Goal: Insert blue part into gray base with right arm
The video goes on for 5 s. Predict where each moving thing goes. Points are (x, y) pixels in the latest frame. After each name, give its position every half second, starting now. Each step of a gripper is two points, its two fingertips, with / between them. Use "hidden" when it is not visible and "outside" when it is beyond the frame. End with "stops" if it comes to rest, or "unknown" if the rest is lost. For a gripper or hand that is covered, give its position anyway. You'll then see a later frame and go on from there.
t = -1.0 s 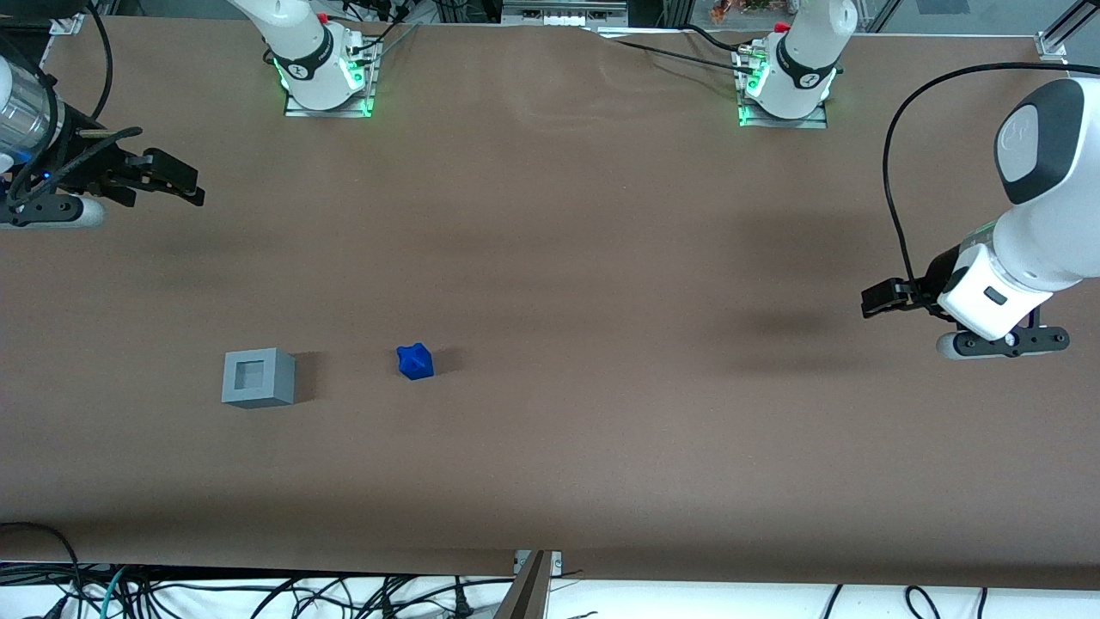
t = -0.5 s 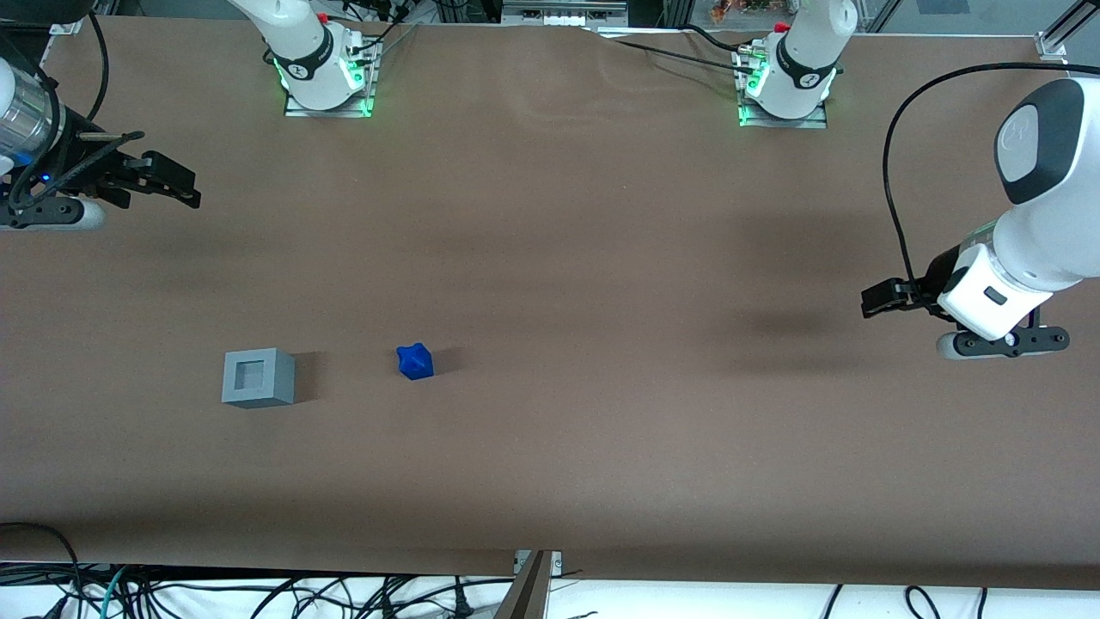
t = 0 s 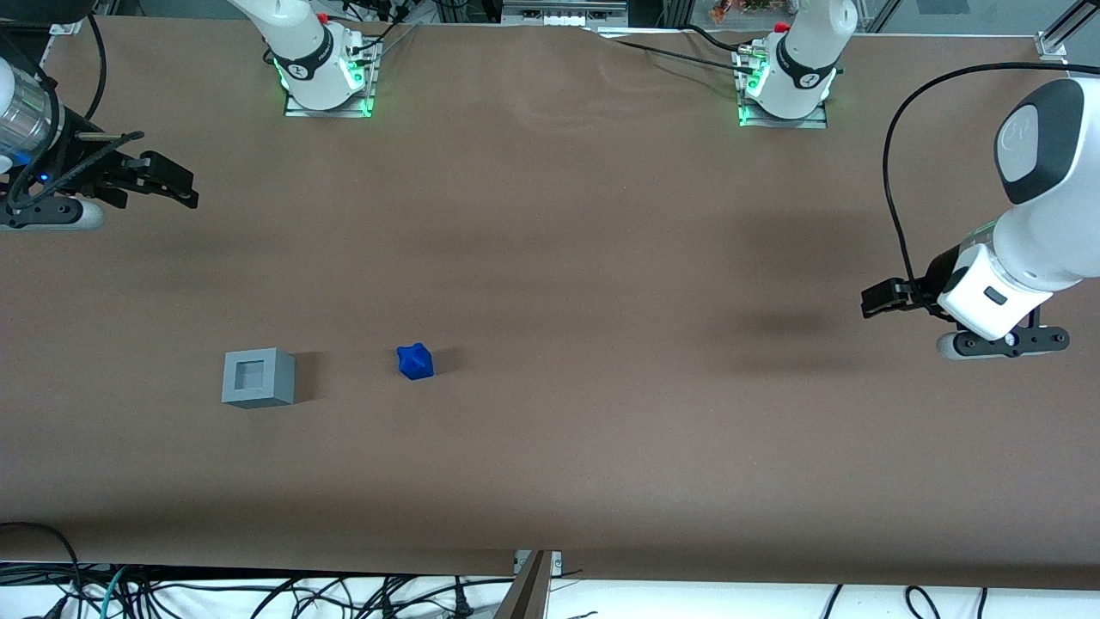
blue part: (414, 361) (414, 361) (414, 361) (414, 361) (414, 361) (414, 361) (414, 361) (414, 361) (386, 363) (292, 361) (234, 361)
gripper: (128, 203)/(193, 203) (129, 201)/(194, 200) (129, 200)/(194, 199) (167, 217)/(232, 213) (252, 264)/(312, 262) (338, 316)/(389, 315) (381, 347)/(428, 344) (392, 356)/(434, 354) (387, 363)/(412, 361) (257, 361)/(286, 357) (212, 358)/(240, 354)

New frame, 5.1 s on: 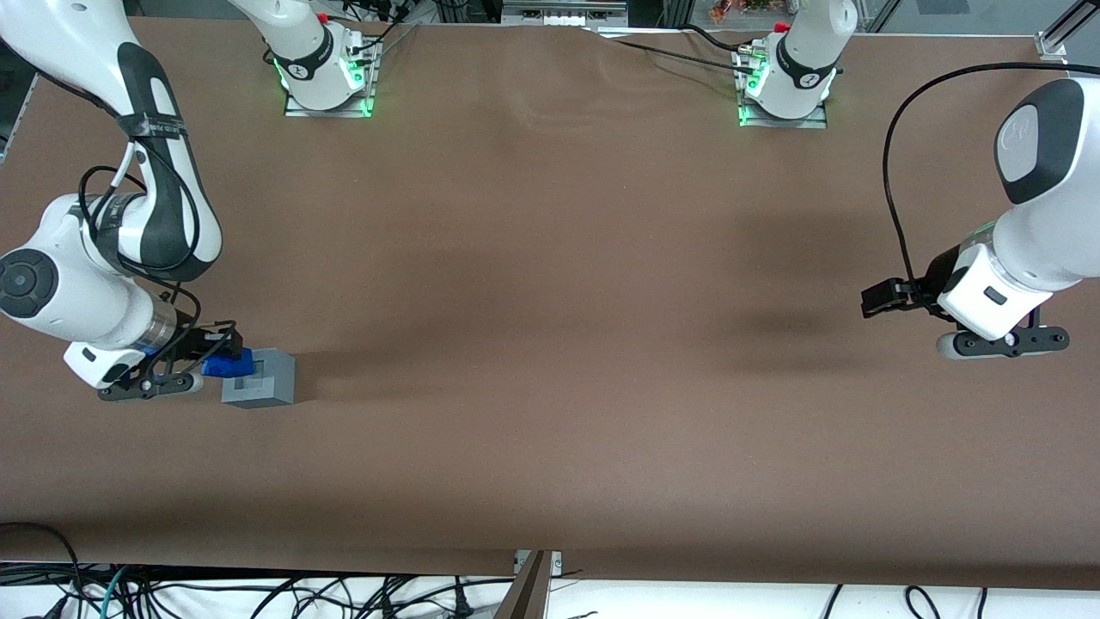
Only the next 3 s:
gripper: (209, 359)/(237, 356) (209, 362)/(237, 360) (219, 366)/(246, 363) (222, 370)/(248, 368) (220, 373)/(254, 370) (205, 367)/(255, 363) (166, 325)/(223, 322)

